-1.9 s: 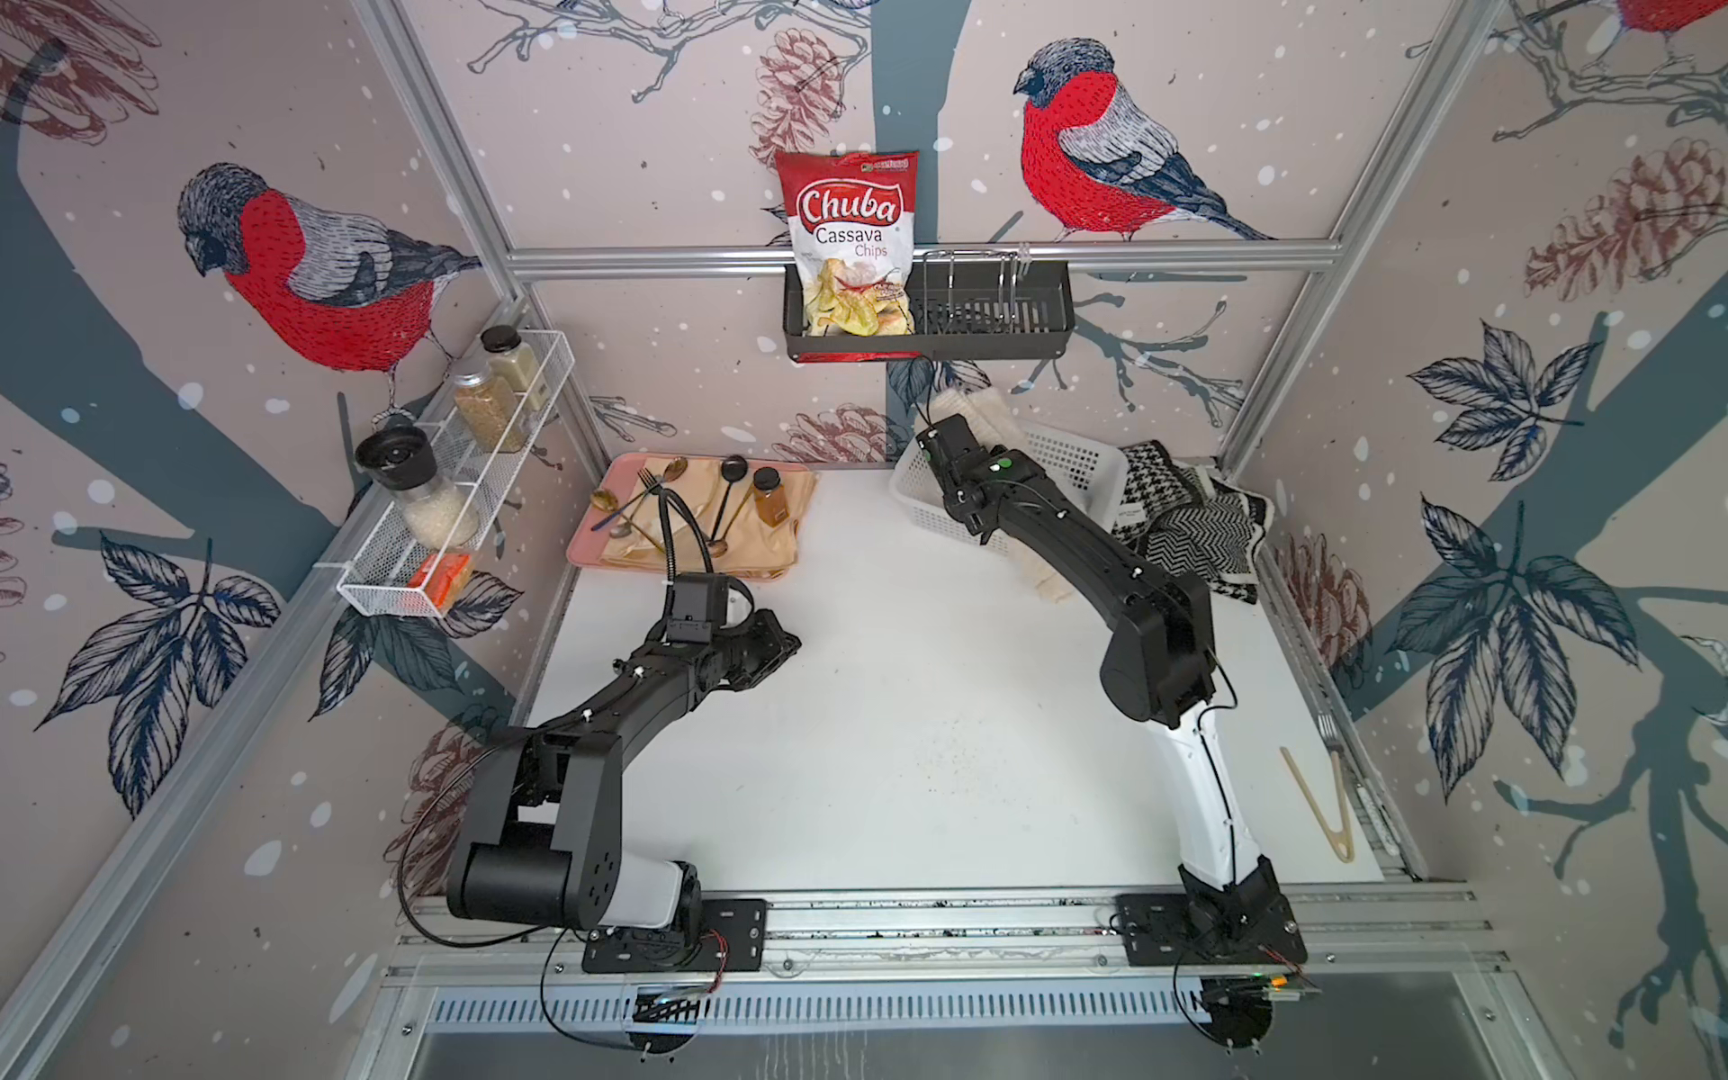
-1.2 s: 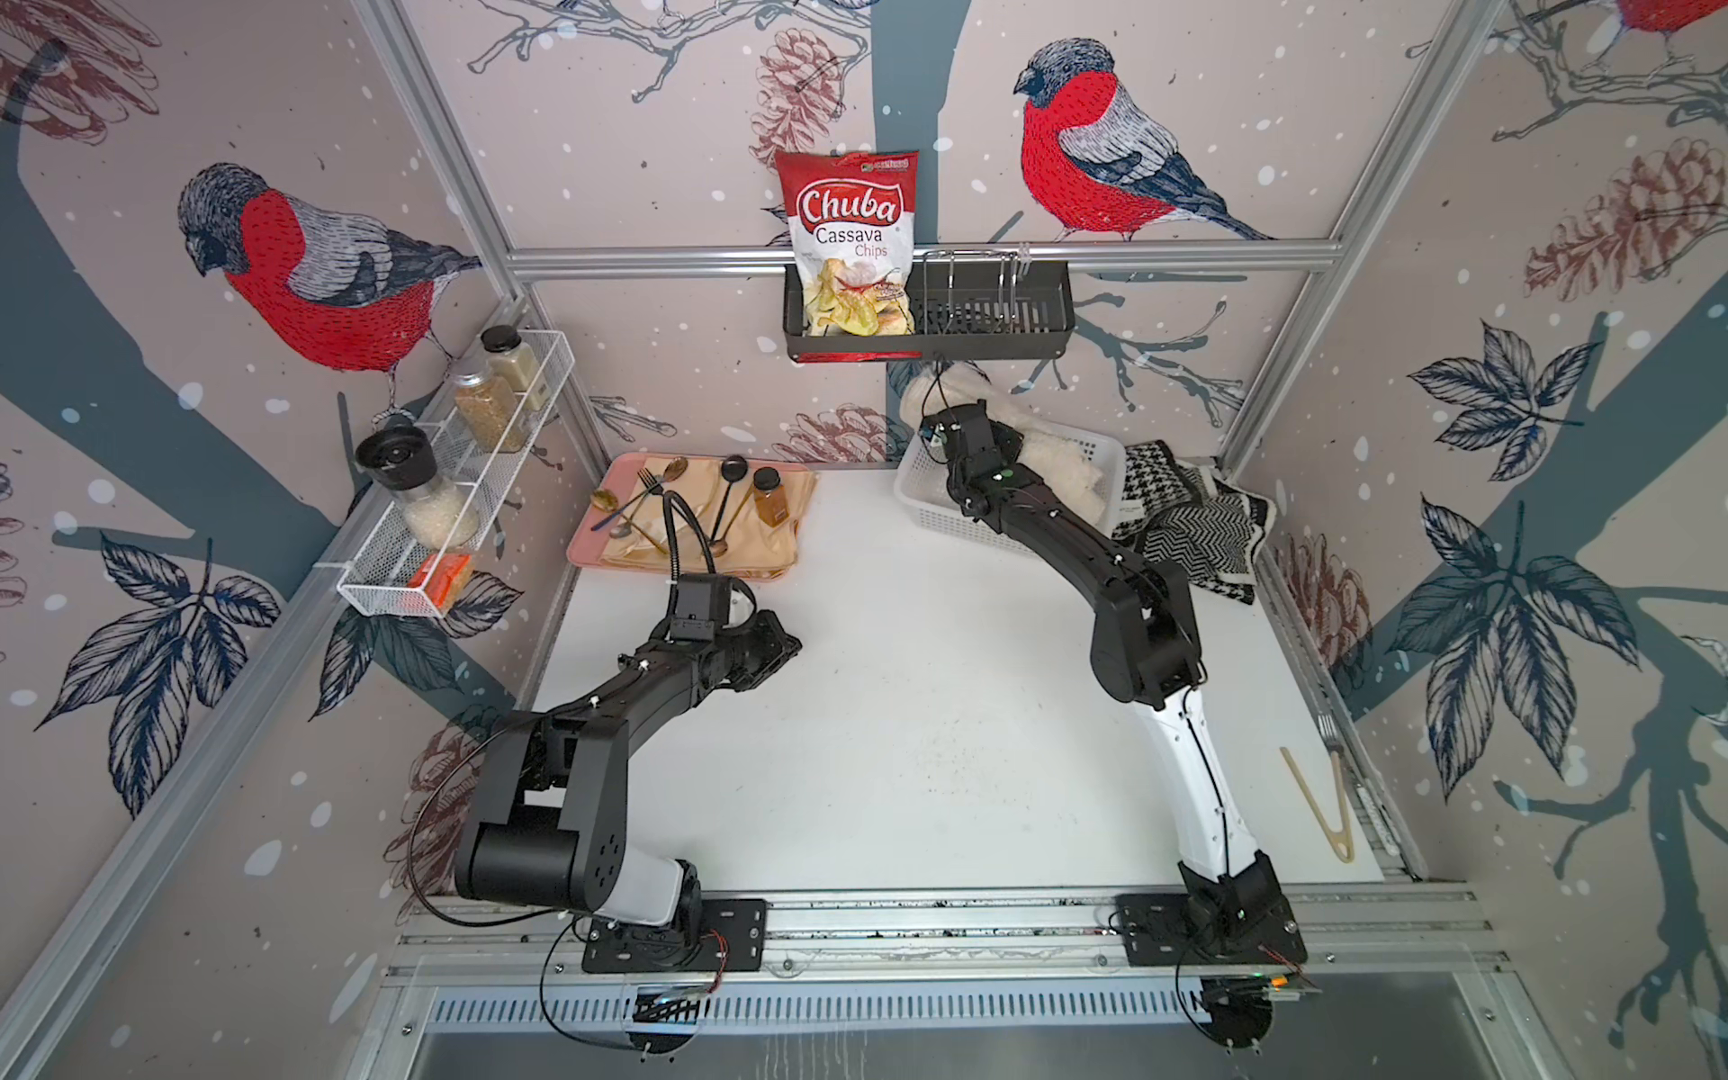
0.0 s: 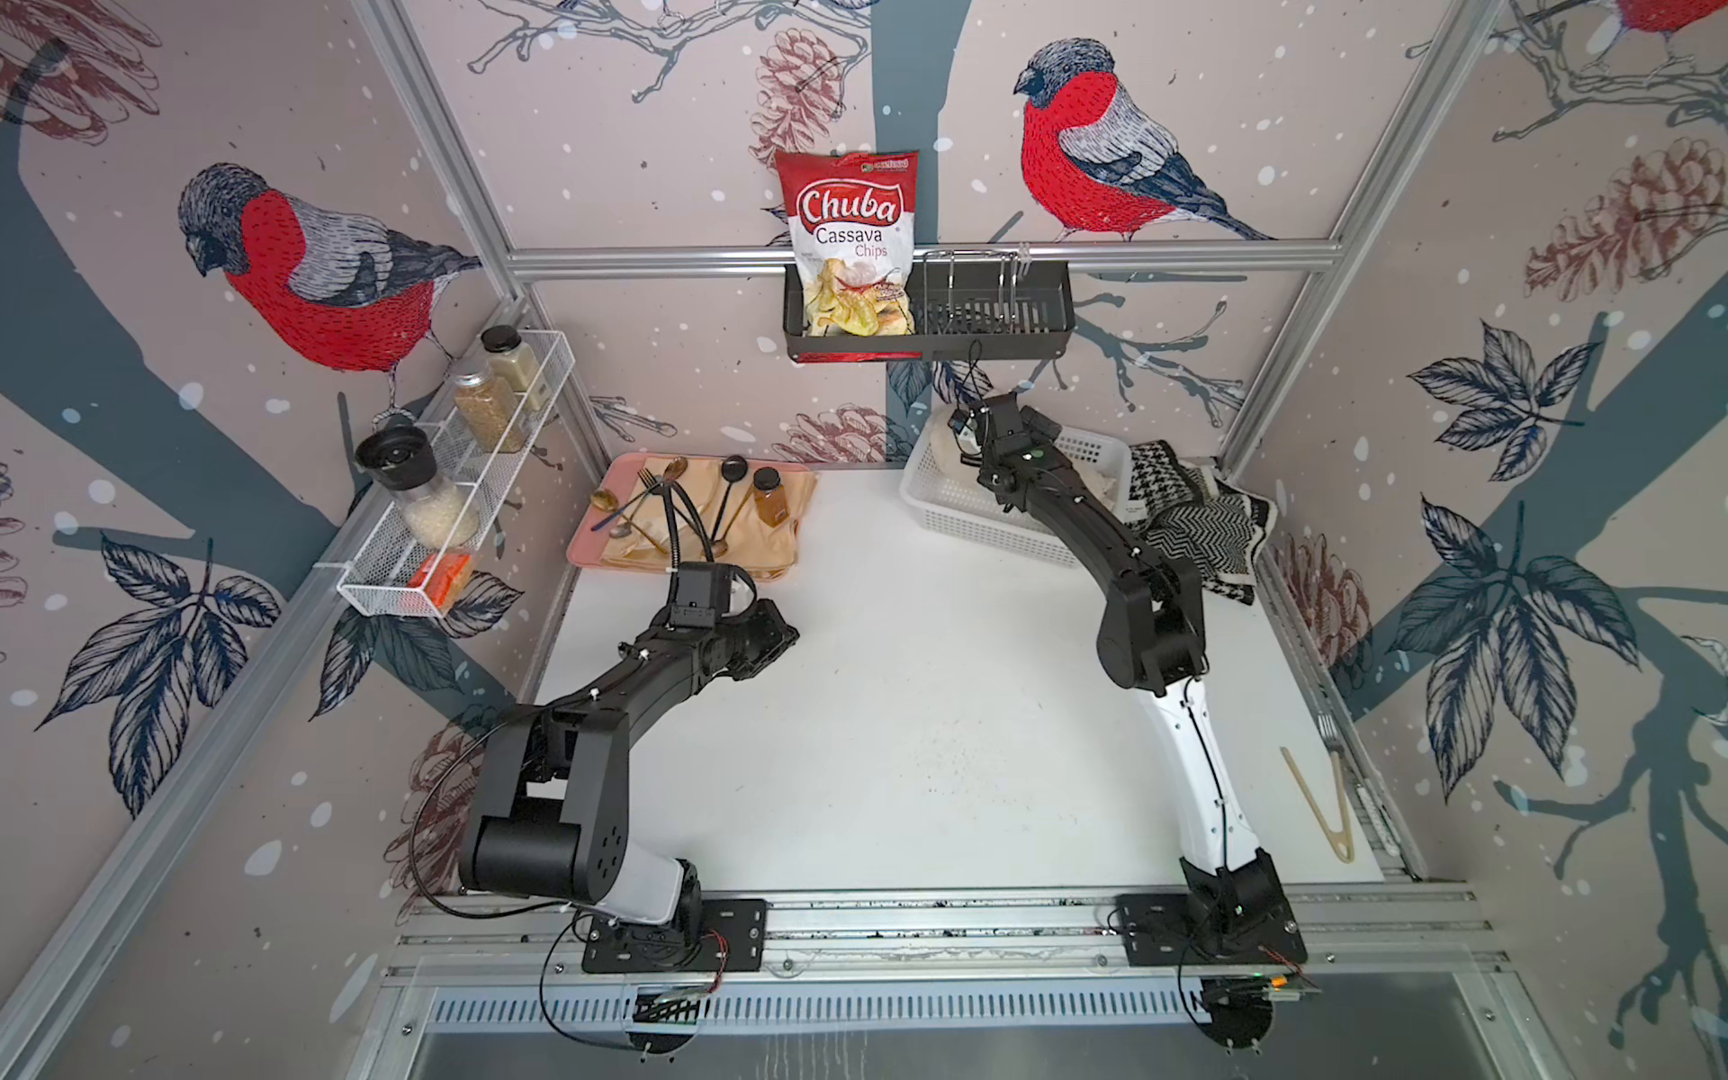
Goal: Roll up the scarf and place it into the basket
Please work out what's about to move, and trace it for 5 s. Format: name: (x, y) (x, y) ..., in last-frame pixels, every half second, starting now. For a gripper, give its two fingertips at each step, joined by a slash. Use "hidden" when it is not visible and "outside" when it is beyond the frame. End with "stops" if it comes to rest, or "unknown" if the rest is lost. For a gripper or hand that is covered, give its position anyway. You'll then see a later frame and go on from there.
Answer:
black and white patterned scarf: (1196, 521) (1191, 521) (1187, 531) (1144, 594) (985, 689) (830, 761) (869, 787) (871, 785) (879, 768) (894, 740) (934, 688)
robot's left gripper: (795, 634)/(797, 632) (795, 639)/(797, 637) (792, 640)/(794, 638) (788, 645)/(791, 643) (786, 635)/(789, 633) (786, 629)/(788, 627) (840, 700)/(844, 699) (870, 777)/(904, 776) (916, 832)/(956, 841) (939, 839)/(939, 839) (766, 704)/(766, 704)
robot's right gripper: (1014, 467)/(1044, 421) (1149, 448)/(1218, 437) (1182, 506)/(1244, 520) (1140, 624)/(1146, 625) (957, 724)/(964, 723) (926, 758)/(981, 730) (971, 711)/(1036, 693) (964, 738)/(1009, 727) (984, 707)/(987, 707) (1003, 699)/(1007, 700) (1065, 705)/(1070, 706)

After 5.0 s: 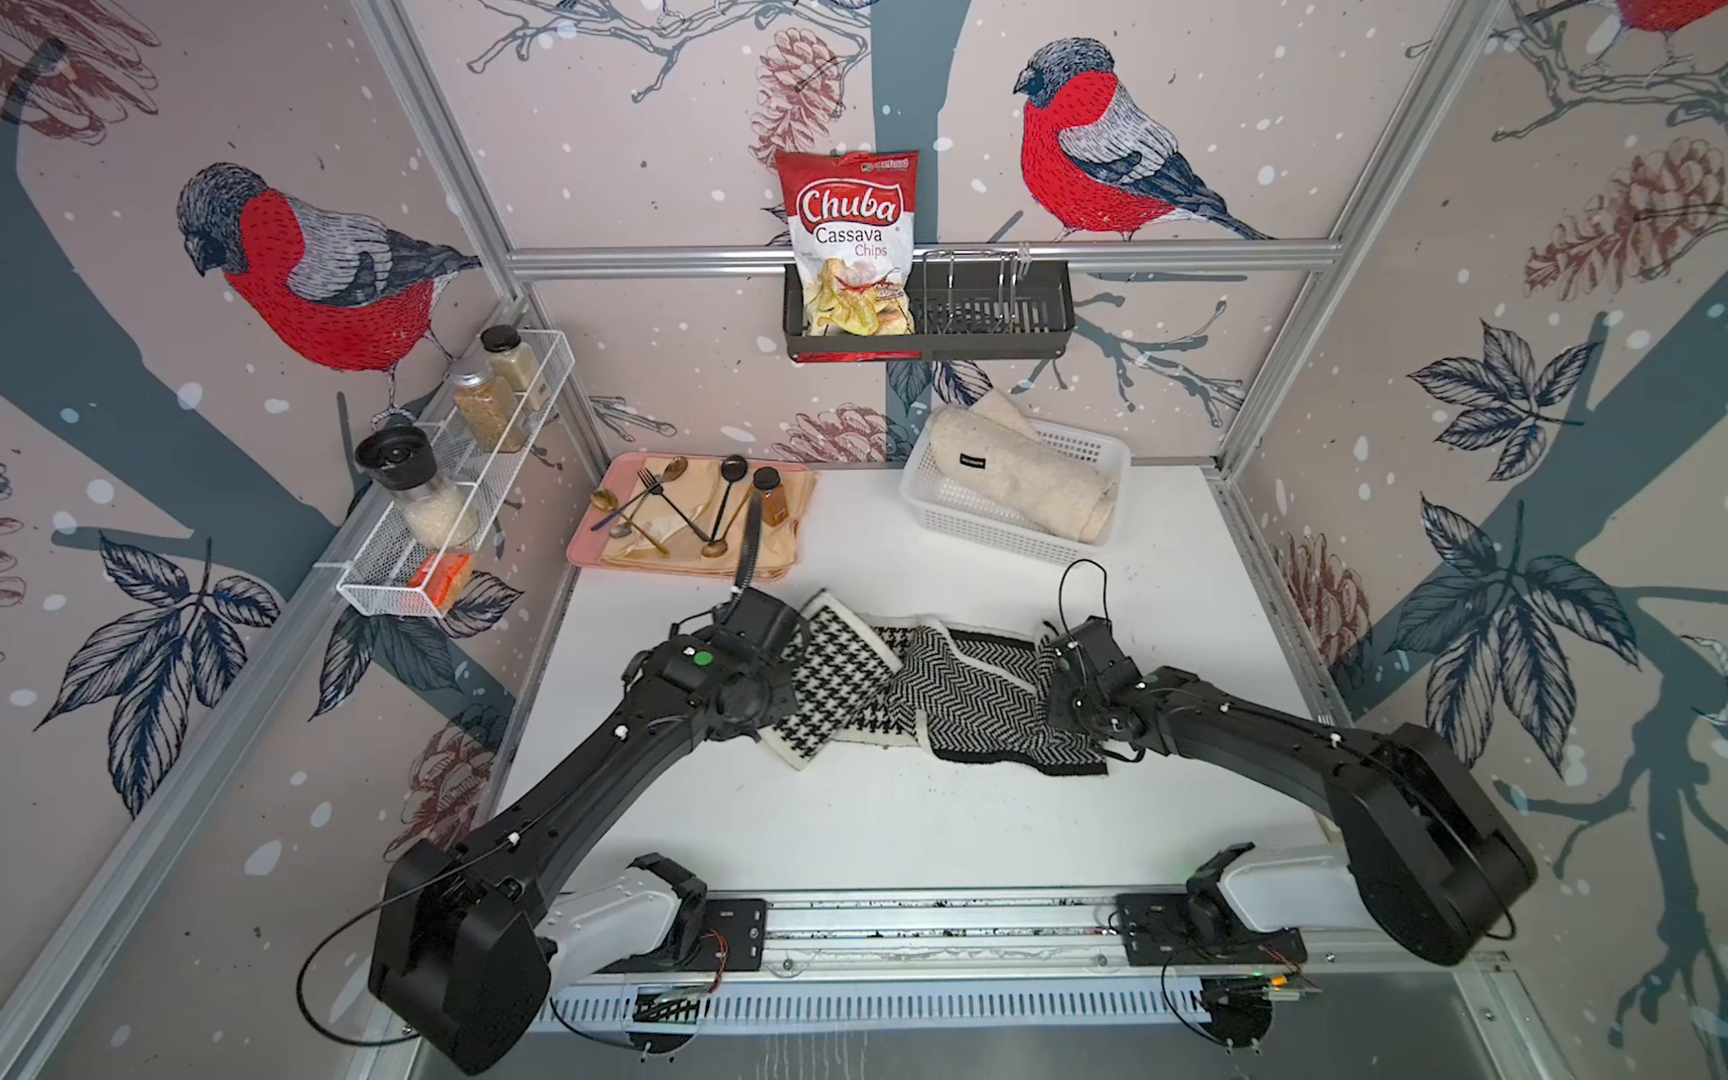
robot's left gripper: (766, 704)/(766, 704) (679, 661)/(679, 660) (644, 687)/(701, 640) (714, 663)/(770, 629) (794, 637)/(852, 619) (789, 641)/(848, 623) (699, 621)/(760, 589) (667, 626)/(730, 590) (667, 626)/(730, 590) (696, 655)/(756, 620) (691, 685)/(747, 658)
robot's right gripper: (1065, 705)/(1070, 706) (1109, 682)/(1115, 683) (1091, 650)/(1128, 655) (1103, 642)/(1154, 653) (1121, 662)/(1176, 682) (1150, 641)/(1153, 642) (913, 574)/(915, 574) (837, 580)/(839, 579) (844, 554)/(846, 553) (892, 585)/(952, 577) (957, 613)/(1019, 614)

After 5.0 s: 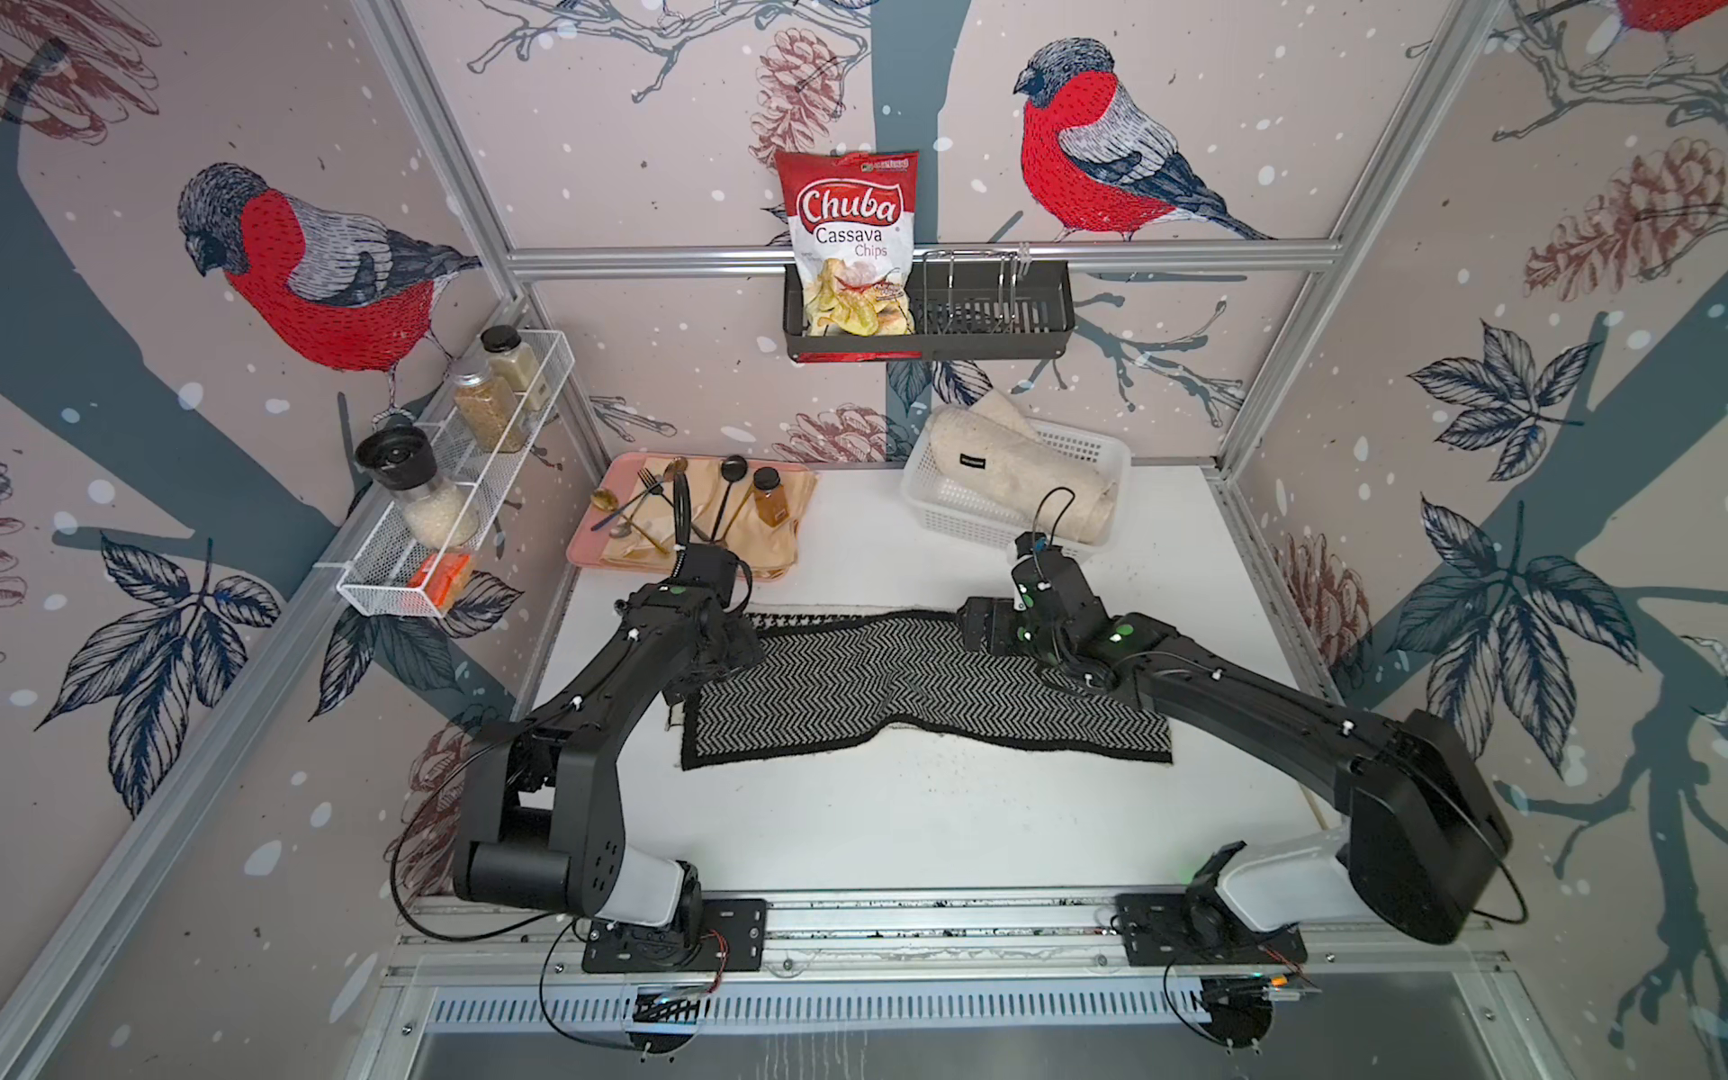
black and white patterned scarf: (918, 686) (918, 686) (918, 686) (918, 686) (918, 683) (918, 678) (895, 670) (883, 672) (894, 672) (906, 672) (936, 672)
robot's left gripper: (687, 686)/(743, 658) (686, 721)/(723, 695) (706, 734)/(708, 733) (679, 704)/(705, 686) (699, 749)/(706, 743) (691, 648)/(692, 647) (717, 550)/(718, 550) (650, 670)/(653, 667) (626, 670)/(676, 625) (685, 667)/(736, 629) (689, 661)/(739, 623)
robot's right gripper: (960, 614)/(1022, 616) (996, 624)/(1057, 632) (1009, 625)/(1069, 634) (1015, 626)/(1075, 636) (1020, 627)/(1080, 636) (1029, 629)/(1089, 640) (1034, 630)/(1094, 643) (1029, 637)/(1088, 649) (1022, 680)/(1082, 693) (1084, 645)/(1146, 674) (1147, 708)/(1154, 713)

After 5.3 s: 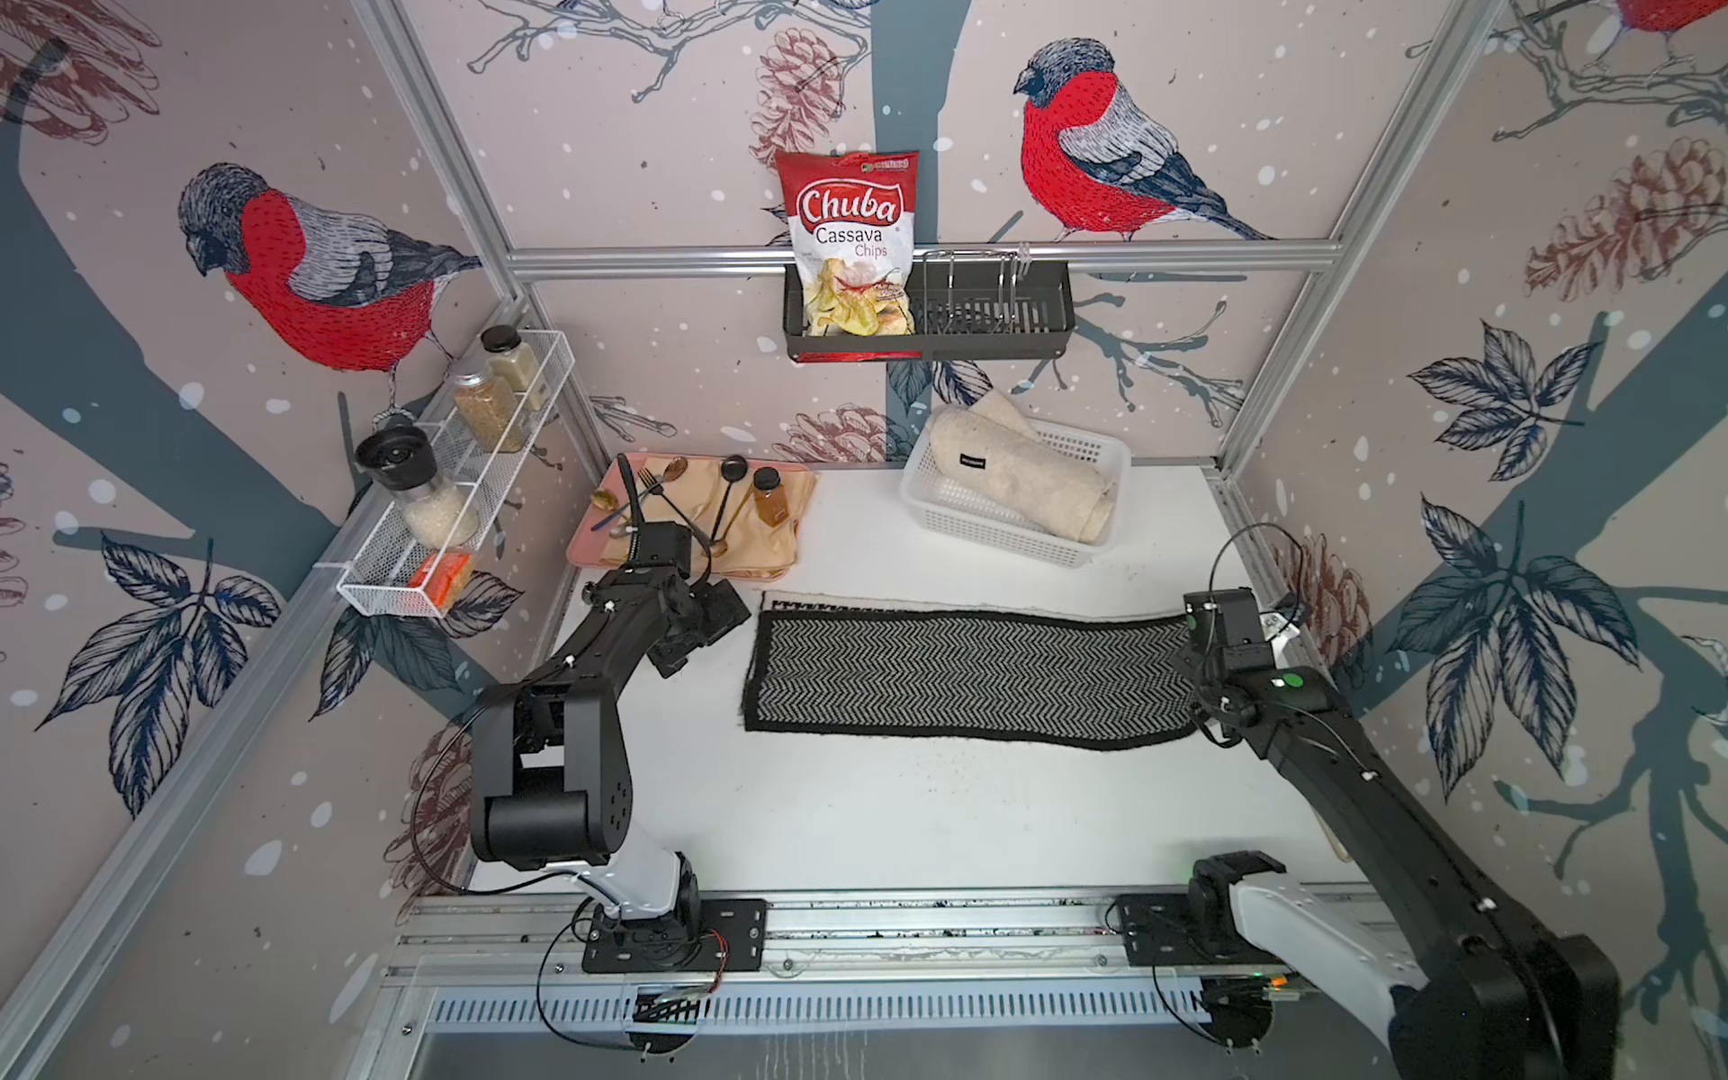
black and white patterned scarf: (972, 672) (916, 668) (880, 667) (880, 664) (880, 664) (876, 664) (859, 670) (836, 677) stops
robot's left gripper: (689, 655)/(739, 617) (645, 637)/(697, 594) (635, 651)/(688, 609) (695, 637)/(747, 604) (776, 653)/(805, 638) (791, 656)/(793, 655) (768, 654)/(768, 653) (726, 678)/(727, 678) (690, 676)/(733, 643) (776, 643)/(778, 642) (894, 621)/(894, 621)
robot's right gripper: (1218, 661)/(1221, 663) (948, 620)/(951, 620) (799, 615)/(805, 616) (843, 615)/(899, 626) (921, 627)/(977, 644) (940, 628)/(996, 646) (948, 626)/(1003, 646) (938, 633)/(993, 650) (912, 628)/(968, 639) (907, 639)/(934, 643) (938, 649)/(963, 654)

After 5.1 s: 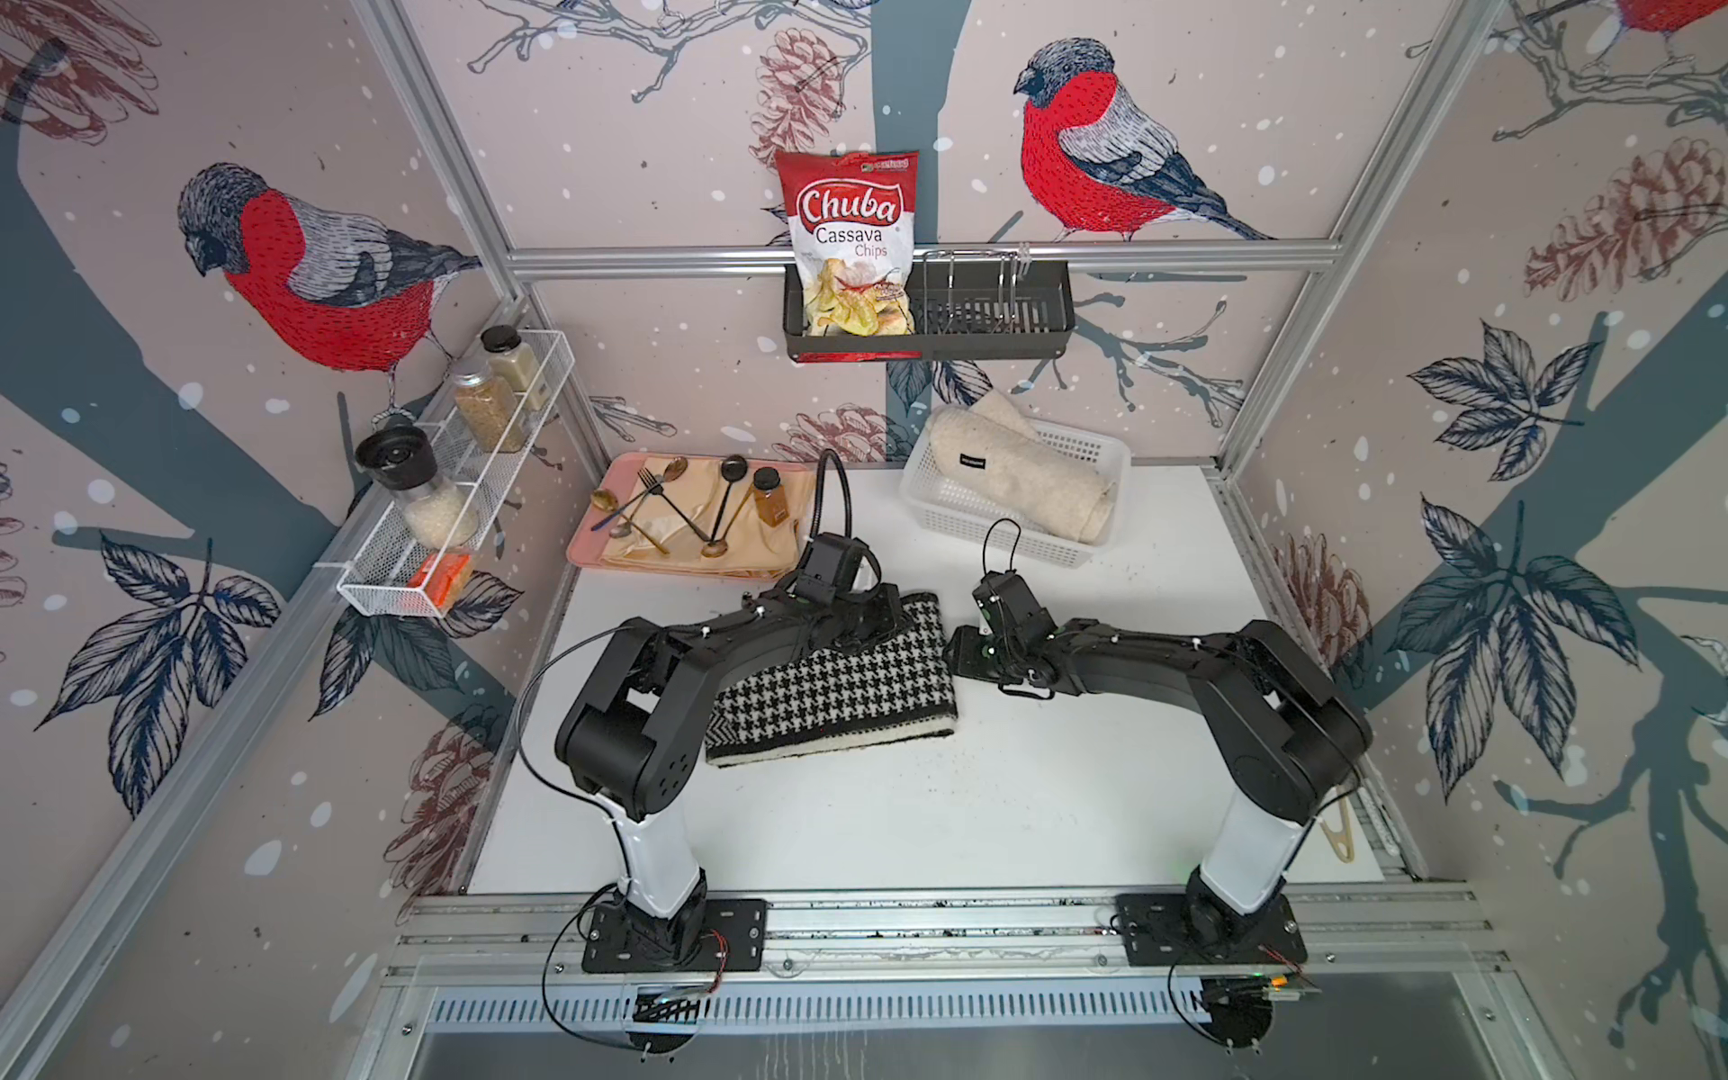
black and white patterned scarf: (829, 678) (827, 678) (822, 679) (813, 681) (801, 682) (790, 682) (772, 687) (756, 692) (744, 694) stops
robot's left gripper: (912, 621)/(912, 621) (923, 639)/(923, 639) (900, 645)/(900, 645) (886, 650)/(886, 650) (865, 665)/(865, 665) (856, 666)/(856, 666) (848, 668)/(848, 668) (820, 652)/(820, 652) (817, 643)/(817, 643) (829, 643)/(829, 643) (827, 631)/(827, 631)
robot's right gripper: (945, 654)/(969, 659) (949, 657)/(959, 659) (930, 653)/(939, 655) (921, 662)/(929, 664) (908, 663)/(916, 665) (872, 653)/(879, 654) (844, 661)/(852, 662) (839, 669)/(845, 669) (824, 677)/(831, 677) stops

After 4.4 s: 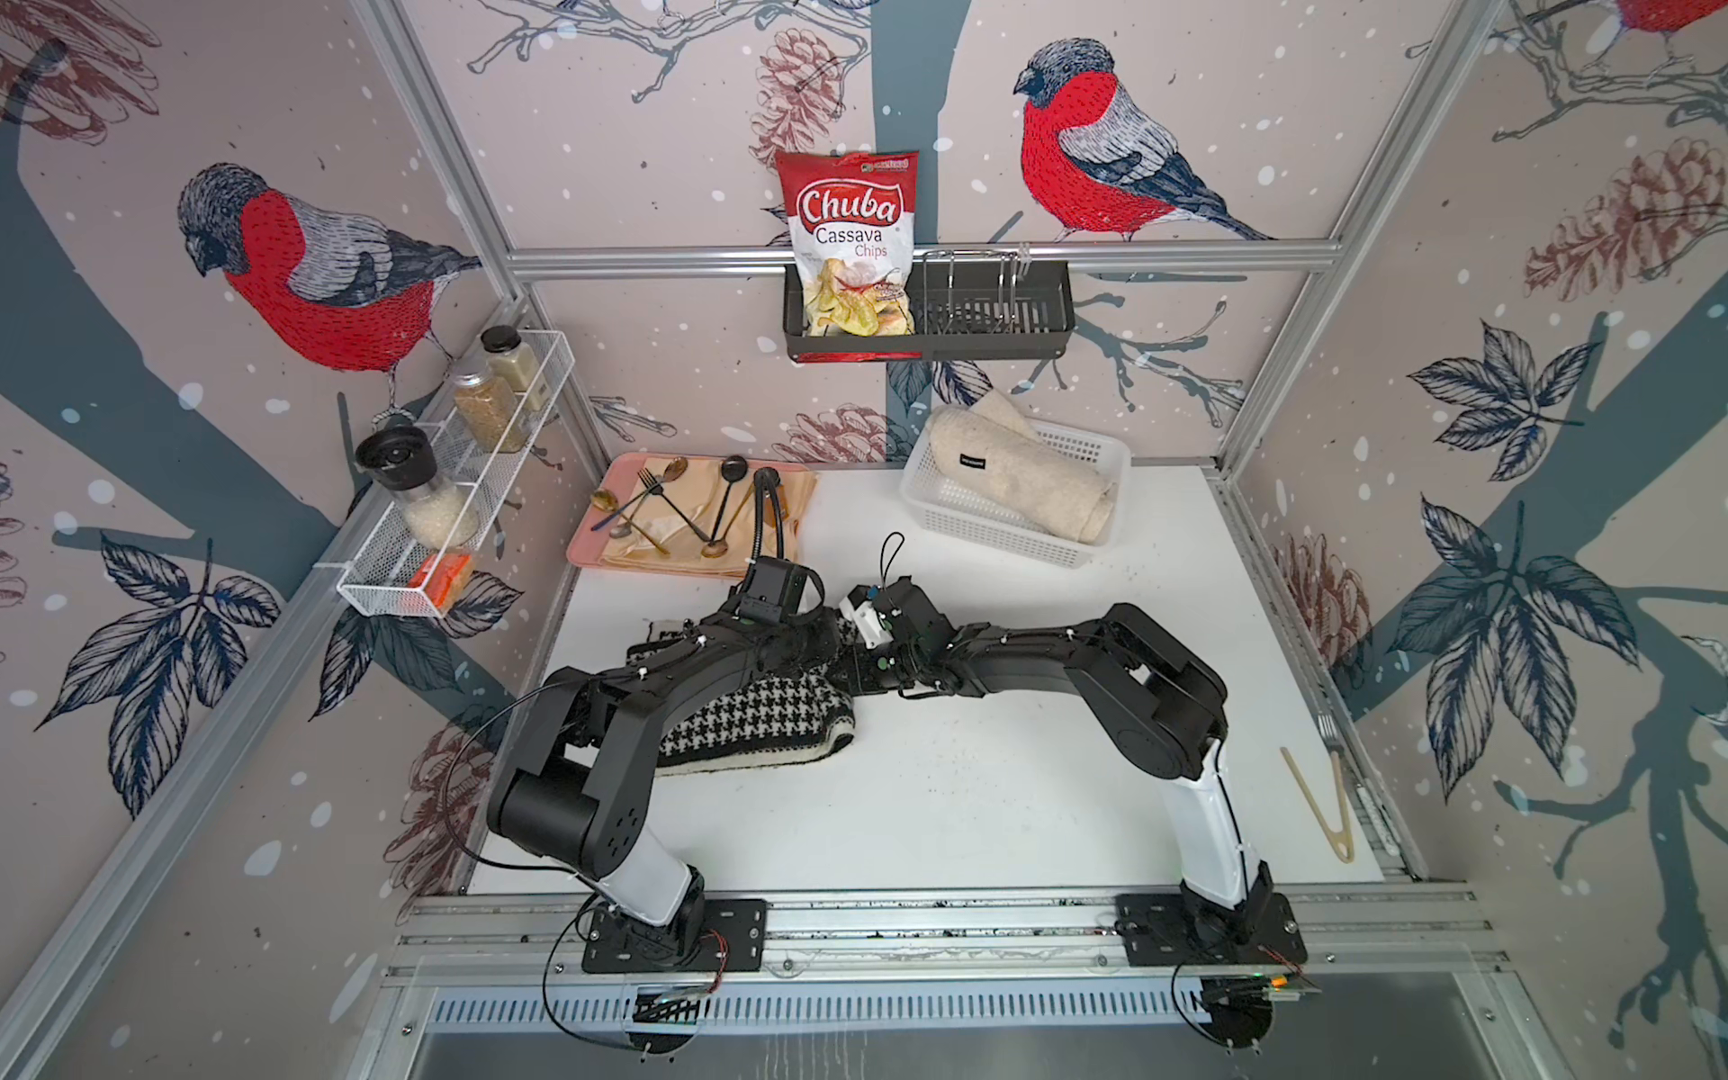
black and white patterned scarf: (740, 694) (737, 694) (735, 694) (722, 698) (712, 699) (699, 701) (759, 704) (837, 707) (820, 711) (802, 715) (839, 697)
robot's left gripper: (836, 642)/(836, 642) (822, 628)/(822, 628) (823, 650)/(823, 650) (803, 659)/(803, 659) (800, 660)/(800, 660) (782, 660)/(782, 660) (841, 668)/(841, 668) (926, 660)/(926, 660) (884, 661)/(884, 661) (882, 659)/(882, 659) (889, 630)/(889, 630)
robot's right gripper: (825, 680)/(832, 680) (823, 679)/(830, 679) (827, 683)/(834, 683) (811, 731)/(819, 728) (788, 727)/(797, 724) (788, 735)/(795, 733) (854, 723)/(861, 721) (987, 732)/(1047, 734) (924, 698)/(966, 707) (873, 723)/(887, 725) (908, 709)/(911, 710)

